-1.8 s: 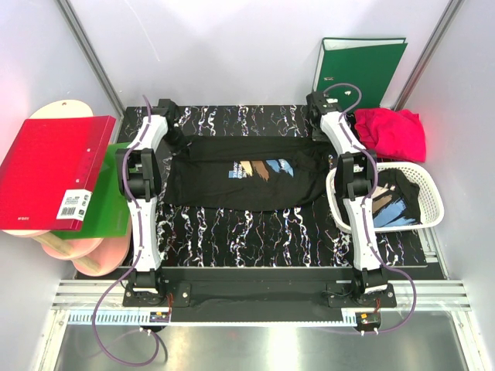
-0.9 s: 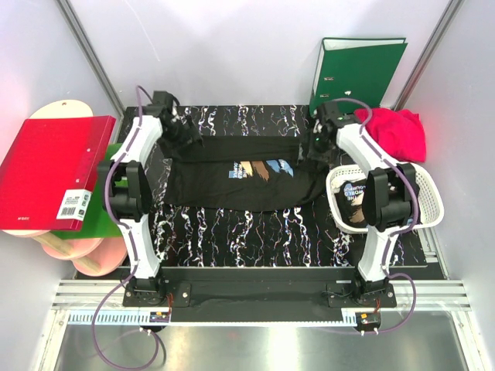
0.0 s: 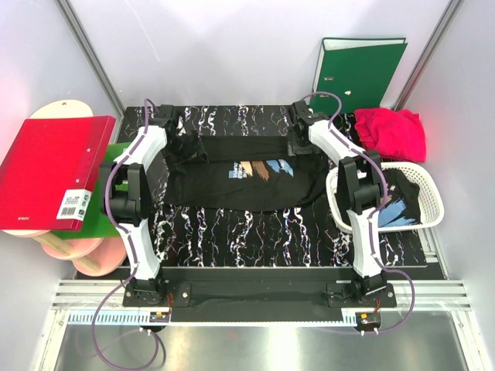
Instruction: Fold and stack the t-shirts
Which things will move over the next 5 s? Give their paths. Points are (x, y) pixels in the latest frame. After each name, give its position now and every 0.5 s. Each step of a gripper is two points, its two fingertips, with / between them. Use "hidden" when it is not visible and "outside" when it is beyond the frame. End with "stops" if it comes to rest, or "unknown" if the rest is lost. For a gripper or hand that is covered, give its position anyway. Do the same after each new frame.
robot's left gripper: (186, 173)/(207, 162) (187, 169)/(207, 159) (187, 172)/(208, 161) (188, 171)/(209, 161) (187, 172)/(208, 162) (188, 172)/(209, 162) (189, 173)/(210, 163) (199, 157)/(200, 156) (206, 156)/(206, 156) (210, 154)/(210, 154) (204, 144)/(204, 144)
robot's right gripper: (296, 157)/(309, 156) (303, 162)/(303, 162) (306, 166)/(306, 166) (295, 170)/(317, 168) (300, 164)/(301, 164) (306, 170)/(306, 170) (296, 177)/(319, 176) (302, 157)/(308, 156) (305, 166)/(305, 166) (303, 153)/(303, 153) (299, 140)/(299, 140)

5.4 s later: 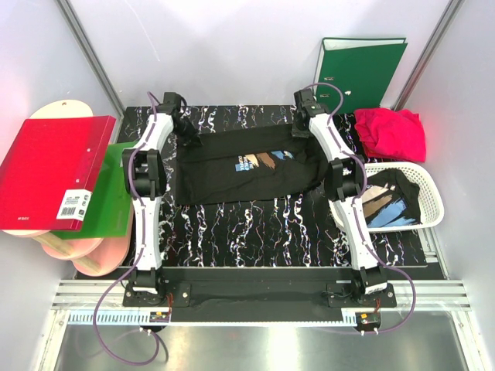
black t-shirt with brushstroke print: (251, 164) (251, 164) (251, 164) (248, 164) (241, 165) stops
robot's left gripper: (202, 144)/(202, 144) (210, 159)/(210, 159) (210, 170)/(210, 170) (197, 177)/(197, 177) (177, 176)/(187, 177) (181, 163)/(205, 164) (180, 158)/(205, 159) (179, 162)/(204, 162) (179, 165)/(203, 165) (180, 164)/(205, 165) (184, 170)/(209, 171)
robot's right gripper: (296, 138)/(299, 138) (303, 110)/(313, 111) (307, 112)/(317, 113) (312, 113)/(322, 114) (312, 127)/(312, 127) (298, 144)/(298, 144) (297, 171)/(297, 171) (303, 171)/(303, 171) (292, 140)/(292, 140) (302, 169)/(302, 169) (304, 178)/(304, 178)

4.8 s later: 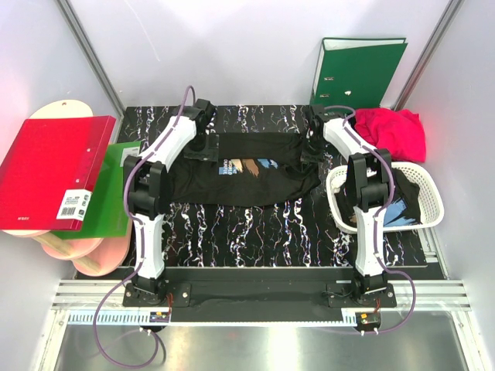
black t-shirt with brushstroke print: (239, 168) (239, 168) (239, 169) (239, 169) (239, 169) (239, 169) (239, 169) (240, 171) (246, 180) stops
robot's left gripper: (184, 168)/(209, 169) (182, 171)/(207, 172) (181, 182)/(206, 183) (178, 192)/(203, 193) (185, 184)/(209, 186) (184, 186)/(208, 189) (184, 187)/(208, 190) (184, 188)/(208, 191) (184, 187)/(208, 190) (194, 186)/(205, 187) (199, 184)/(204, 185)
robot's right gripper: (303, 172)/(303, 172) (305, 186)/(305, 186) (292, 176)/(311, 179) (285, 179)/(303, 184) (276, 170)/(293, 175) (283, 178)/(299, 182) (282, 195)/(292, 197) (288, 195)/(288, 195) (292, 210)/(303, 211) (300, 214)/(302, 214) (289, 203)/(301, 203)

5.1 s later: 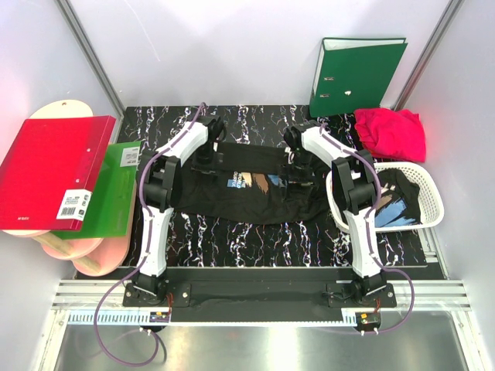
black t-shirt with brushstroke print: (247, 181) (247, 181) (247, 180) (247, 179) (248, 169) (248, 166) (248, 165) (248, 165) (245, 165) (231, 165) (229, 165)
robot's left gripper: (193, 183)/(211, 186) (206, 164)/(206, 164) (208, 164)/(208, 164) (205, 162)/(205, 162) (204, 154)/(204, 154) (207, 137)/(208, 137) (214, 145)/(214, 145) (206, 153)/(206, 153) (199, 158)/(199, 158) (172, 157)/(180, 157) (194, 142)/(217, 143)
robot's right gripper: (283, 202)/(305, 202) (290, 167)/(297, 167) (304, 171)/(304, 171) (305, 165)/(305, 165) (302, 146)/(302, 146) (297, 130)/(297, 130) (299, 81)/(314, 83) (299, 102)/(313, 103) (299, 113)/(313, 115) (295, 146)/(311, 150) (297, 182)/(311, 187)

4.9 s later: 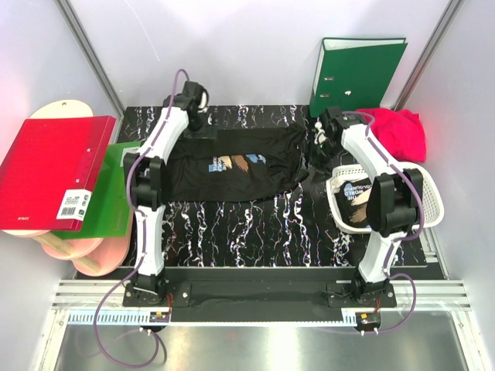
black t-shirt with brushstroke print: (229, 165) (229, 165) (229, 165) (227, 164) (226, 165) (227, 165) (227, 165) (227, 165) (227, 165) (234, 172) (234, 174)
robot's left gripper: (189, 143)/(213, 143) (197, 161)/(221, 163) (199, 162)/(223, 166) (199, 168)/(223, 171) (202, 169)/(226, 173) (202, 169)/(226, 173) (202, 171)/(226, 175) (202, 171)/(226, 175) (202, 173)/(226, 177) stops
robot's right gripper: (297, 179)/(310, 184) (297, 194)/(309, 198) (288, 186)/(293, 189) (286, 173)/(286, 173) (288, 144)/(288, 144) (278, 155)/(298, 162) (281, 177)/(299, 183) (282, 183)/(283, 183) (282, 174)/(282, 174) (279, 187)/(296, 194) (298, 214)/(316, 217)

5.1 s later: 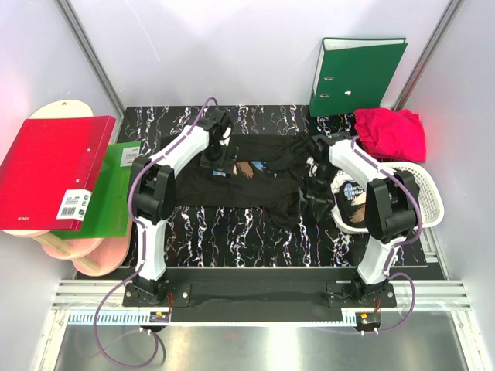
black t-shirt with brushstroke print: (234, 174) (234, 174) (234, 174) (233, 173) (235, 174) (241, 182) (241, 182) (241, 182) (242, 181) (245, 178) (249, 173)
robot's left gripper: (204, 175)/(227, 180) (204, 176)/(228, 180) (204, 177)/(227, 182) (204, 177)/(227, 182) (204, 178)/(227, 183) (205, 179)/(229, 184) (220, 174)/(220, 174) (205, 168)/(226, 172) stops
robot's right gripper: (300, 217)/(317, 219) (299, 216)/(315, 217) (294, 209)/(310, 211) (292, 196)/(292, 196) (300, 195)/(300, 195) (302, 218)/(325, 220) (306, 178)/(306, 178) (303, 164)/(319, 166) (307, 168)/(322, 170) (310, 154)/(310, 154) (300, 145)/(322, 148)

